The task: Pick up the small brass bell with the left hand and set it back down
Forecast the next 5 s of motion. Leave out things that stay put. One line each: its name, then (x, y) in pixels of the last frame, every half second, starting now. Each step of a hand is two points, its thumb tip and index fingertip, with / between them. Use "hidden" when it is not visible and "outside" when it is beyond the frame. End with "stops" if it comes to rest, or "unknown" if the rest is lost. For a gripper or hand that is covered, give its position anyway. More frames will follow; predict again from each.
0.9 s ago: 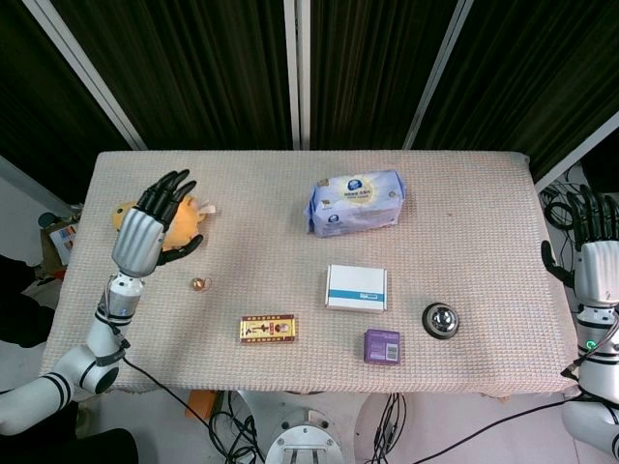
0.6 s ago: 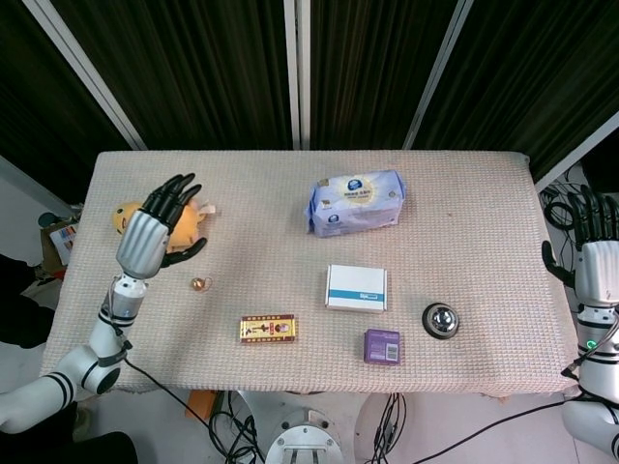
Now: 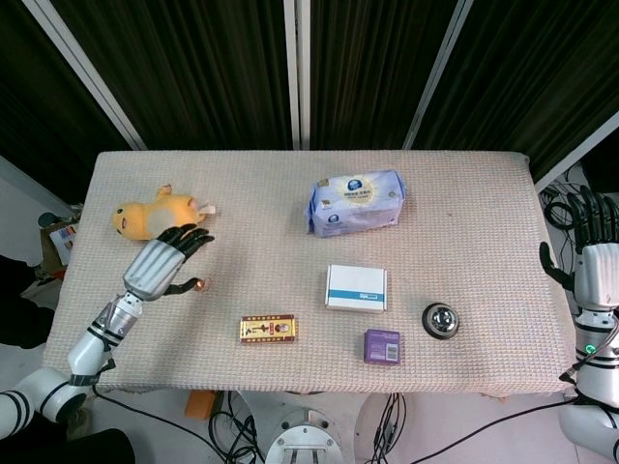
small brass bell with ring: (200, 284) (200, 284) (200, 284) (200, 284) (200, 284) (201, 284) (201, 284) (202, 283) (202, 275) (180, 254) (182, 267)
left robot hand: (196, 280)/(213, 238) (192, 298)/(206, 273) (190, 290)/(197, 271) (192, 288)/(197, 276) (194, 286)/(196, 278) (194, 285)/(196, 279) (195, 284)/(196, 279) (196, 283)/(196, 278) (194, 276)/(194, 271) (173, 256)/(173, 251) (174, 268)/(174, 263)
right robot hand: (544, 244)/(570, 194) (543, 257)/(571, 208) (541, 269)/(564, 218) (542, 269)/(565, 218) (543, 269)/(565, 218) (544, 270)/(565, 219) (545, 270)/(565, 219) stops

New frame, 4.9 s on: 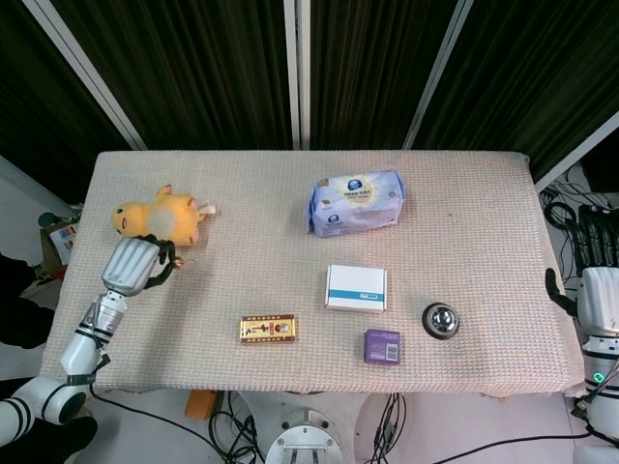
small brass bell with ring: (181, 263) (186, 281) (188, 284) (196, 277) (183, 276) (190, 289) (196, 293) stops
left robot hand: (172, 264)/(172, 259) (180, 282)/(180, 276) (182, 284)/(182, 279) (187, 278)/(187, 272) (176, 277)/(178, 270) (183, 289)/(184, 284) (190, 292)/(191, 287) (194, 292)/(195, 286) (190, 291)/(195, 280) (158, 300)/(158, 267) (117, 317)/(102, 264)
right robot hand: (549, 270)/(568, 219) (549, 272)/(568, 222) (547, 274)/(569, 224) (547, 274)/(569, 226) (549, 275)/(570, 226) (549, 275)/(571, 228) (549, 276)/(572, 229) (551, 276)/(572, 229) (552, 276)/(573, 229) (564, 293)/(583, 245) (581, 320)/(596, 268)

